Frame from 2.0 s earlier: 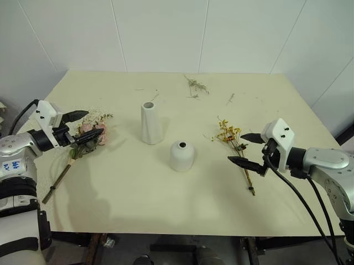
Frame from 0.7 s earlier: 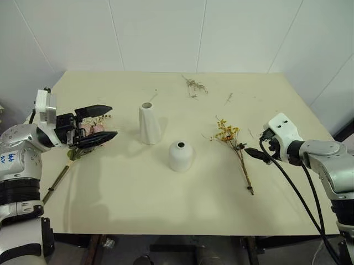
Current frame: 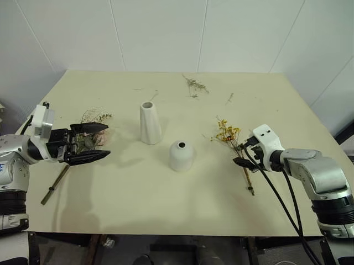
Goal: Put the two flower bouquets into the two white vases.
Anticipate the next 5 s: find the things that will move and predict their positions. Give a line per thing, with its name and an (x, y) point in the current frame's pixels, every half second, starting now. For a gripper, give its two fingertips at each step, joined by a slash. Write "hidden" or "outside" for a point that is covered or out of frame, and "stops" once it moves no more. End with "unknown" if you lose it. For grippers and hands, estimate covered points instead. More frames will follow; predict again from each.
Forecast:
yellow flower bouquet: (234, 145) (234, 145) (234, 144) (234, 134) (225, 90) (190, 69) (163, 56) (165, 66) (166, 72) (170, 75) (167, 82)
left gripper: (109, 126)/(111, 152) (109, 125)/(112, 151) (106, 125)/(110, 151) (108, 124)/(111, 150) (111, 123)/(114, 149) (114, 125)/(116, 150) (117, 127)/(118, 151) (108, 128)/(110, 152) (95, 125)/(98, 149) (94, 122)/(98, 147) (95, 121)/(99, 145)
right gripper: (245, 146)/(233, 160) (244, 148)/(232, 161) (244, 151)/(235, 162) (243, 149)/(238, 152) (236, 113)/(232, 115) (202, 102)/(198, 104) (175, 96)/(171, 97) (176, 104)/(172, 106) (178, 108)/(173, 109) (179, 110)/(175, 111) (177, 114)/(172, 116)

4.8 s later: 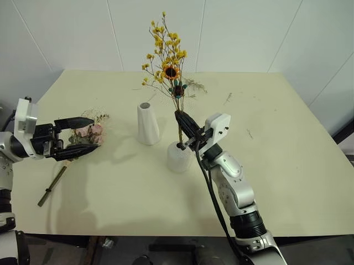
yellow flower bouquet: (171, 76) (160, 91) (170, 100) (172, 106) (171, 108) (174, 108) (174, 108) stops
pink rose bouquet: (81, 147) (81, 147) (81, 147) (81, 147) (81, 147) (81, 147) (81, 147) (81, 147) (81, 147) (81, 140) (81, 107)
left gripper: (95, 121)/(98, 145) (95, 121)/(100, 145) (96, 121)/(101, 145) (97, 121)/(101, 146) (98, 123)/(105, 146) (89, 128)/(102, 148) (68, 145)/(88, 153) (62, 164)/(82, 166) (65, 164)/(83, 166) (73, 157)/(83, 159) (77, 133)/(84, 134)
right gripper: (179, 110)/(175, 112) (173, 120)/(169, 122) (180, 127)/(174, 130) (185, 127)/(174, 136) (195, 136)/(183, 157) (197, 144)/(191, 172) (202, 149)/(204, 181) (207, 138)/(212, 169) (209, 135)/(213, 166) stops

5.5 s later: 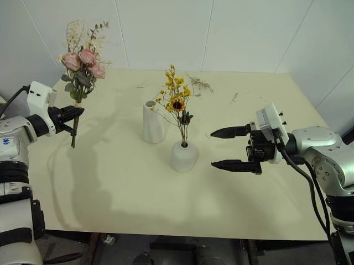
pink rose bouquet: (81, 74) (86, 39) (101, 24) (117, 14) (122, 13) (127, 20) (128, 20) (129, 20) (132, 20) (138, 26) (152, 35)
left gripper: (81, 108)/(85, 110) (100, 75)/(103, 77) (121, 57)/(124, 59) (136, 47)/(139, 49) (138, 46)/(141, 48) (141, 53)/(145, 55) (142, 54)/(145, 56) (142, 54)/(146, 56) (144, 55)/(148, 57) (148, 62)/(151, 63) (147, 68)/(154, 73)
right gripper: (210, 135)/(211, 164) (219, 127)/(218, 155) (229, 123)/(225, 151) (236, 128)/(230, 155) (237, 128)/(230, 154) (237, 127)/(229, 153) (236, 128)/(228, 154) (235, 130)/(227, 156) stops

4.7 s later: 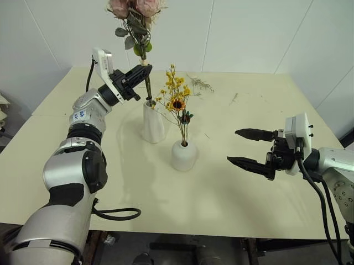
pink rose bouquet: (140, 29) (161, 39) (178, 49) (178, 49) (178, 49) (174, 45) (166, 44) (165, 47) (167, 54) (167, 62) (152, 67)
left gripper: (149, 65)/(152, 66) (146, 70)/(155, 77) (144, 78)/(157, 88) (153, 79)/(163, 88) (162, 80)/(170, 89) (163, 83)/(166, 86) (157, 82)/(160, 85) (156, 84)/(160, 87) (157, 92)/(160, 94) (154, 97)/(158, 99) (145, 91)/(158, 104)

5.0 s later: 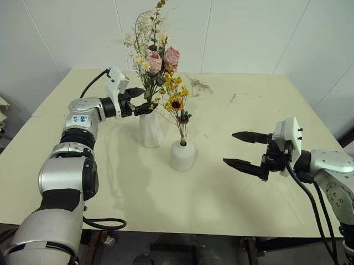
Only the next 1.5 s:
pink rose bouquet: (152, 67) (143, 73) (149, 73) (154, 73)
left gripper: (145, 91)/(158, 104) (141, 91)/(153, 108) (140, 85)/(153, 103) (141, 83)/(153, 99)

